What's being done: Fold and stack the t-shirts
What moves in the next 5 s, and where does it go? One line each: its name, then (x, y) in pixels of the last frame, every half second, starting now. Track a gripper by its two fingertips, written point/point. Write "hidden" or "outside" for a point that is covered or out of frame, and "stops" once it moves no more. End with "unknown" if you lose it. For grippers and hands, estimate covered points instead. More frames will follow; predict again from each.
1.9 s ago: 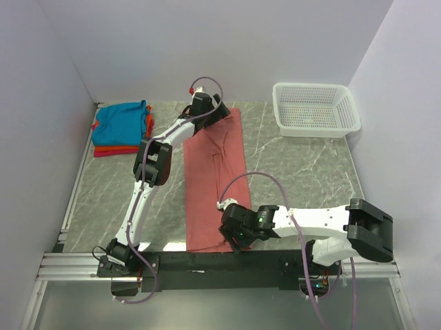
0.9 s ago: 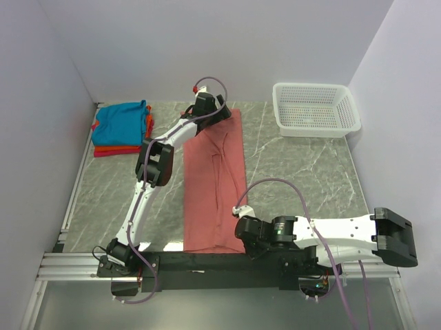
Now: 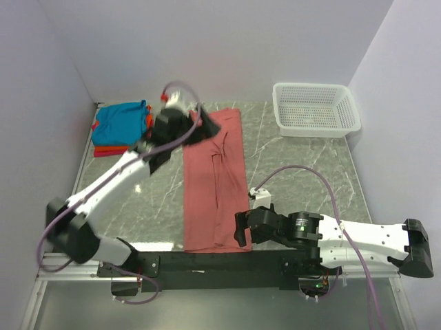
salmon pink t-shirt: (214, 181) (214, 181) (214, 181) (215, 181) (215, 171) (214, 160) (214, 155) stops
robot's left gripper: (201, 135)/(221, 128) (179, 235)/(200, 225) (185, 250)/(195, 246) (191, 250)/(191, 250) (198, 221)/(198, 220) (196, 185)/(197, 185) (192, 161)/(192, 161) (192, 157)/(193, 157) (181, 160)/(199, 147) (177, 171)/(195, 158) (162, 186)/(181, 173)
robot's right gripper: (235, 235)/(256, 229) (241, 241)/(257, 239) (242, 248)/(251, 247) (246, 249)/(246, 249) (240, 216)/(240, 216) (239, 176)/(239, 176) (237, 156)/(237, 156) (236, 149)/(236, 149) (226, 144)/(242, 144) (219, 159)/(235, 158) (195, 162)/(210, 160)

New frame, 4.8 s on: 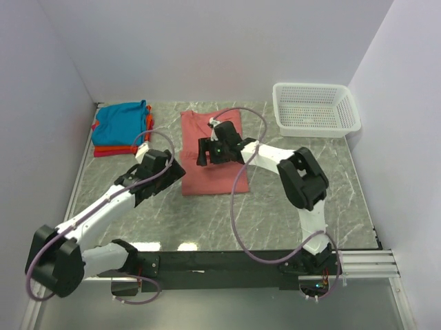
salmon pink t-shirt: (214, 153) (214, 153) (214, 153) (214, 153) (214, 153) (215, 161) (220, 177) (221, 172) (220, 182) stops
robot's left gripper: (165, 184)/(183, 171) (163, 191)/(182, 178) (177, 195)/(189, 189) (182, 193)/(186, 190) (186, 190)/(186, 190) (182, 197)/(182, 197) (184, 217)/(184, 217) (188, 177)/(188, 177) (177, 199)/(177, 199) (179, 185)/(179, 185) (180, 160)/(180, 160)
robot's right gripper: (197, 163)/(212, 161) (191, 143)/(207, 140) (231, 156)/(248, 157) (243, 187)/(257, 189) (242, 188)/(247, 189) (245, 196)/(245, 196) (248, 222)/(248, 222) (250, 195)/(250, 195) (249, 215)/(249, 215) (253, 199)/(253, 199) (253, 175)/(253, 175)

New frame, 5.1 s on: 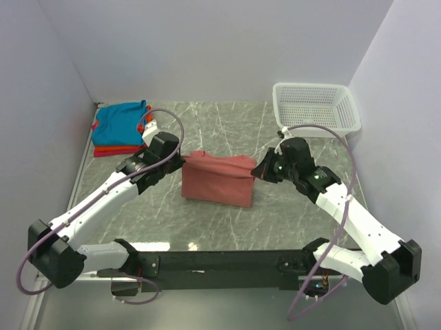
salmon pink t-shirt: (218, 179) (218, 174) (220, 171) (219, 172) (217, 174) (212, 183) (212, 184) (212, 184) (216, 183) (204, 172) (179, 151)
robot's left gripper: (180, 158)/(180, 158) (185, 145)/(185, 145) (184, 146)/(197, 139) (186, 153)/(205, 143) (190, 185)/(209, 177) (180, 190)/(201, 182) (172, 185)/(193, 177) (177, 184)/(194, 178) (193, 176)/(193, 176) (178, 163)/(178, 163) (152, 130)/(153, 130)
robot's right gripper: (252, 172)/(252, 172) (251, 163)/(251, 163) (244, 152)/(256, 158) (232, 165)/(246, 171) (231, 192)/(244, 198) (232, 201)/(248, 202) (248, 188)/(267, 190) (252, 190)/(271, 192) (259, 191)/(278, 194) (266, 191)/(286, 196) (267, 189)/(286, 194)

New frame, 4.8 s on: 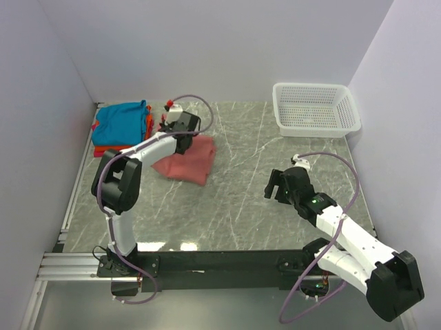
salmon pink t-shirt: (186, 158) (164, 137) (145, 118) (137, 107) (131, 107) (124, 113) (122, 117) (120, 118) (117, 120) stops
robot's left gripper: (161, 141)/(162, 141) (142, 111)/(142, 111) (135, 102)/(136, 102) (131, 88)/(132, 88) (123, 88)/(123, 88) (105, 97)/(106, 97) (95, 107)/(95, 107) (93, 113)/(93, 113) (81, 112)/(95, 109) (79, 103)/(100, 95) (155, 124)/(177, 114)
robot's right gripper: (266, 189)/(285, 194) (268, 187)/(288, 191) (268, 189)/(287, 194) (268, 188)/(287, 193) (269, 189)/(288, 194) (270, 189)/(289, 195) (274, 192)/(294, 198) (276, 192)/(296, 199) (277, 192)/(297, 200) (278, 190)/(298, 198) (278, 187)/(297, 194)

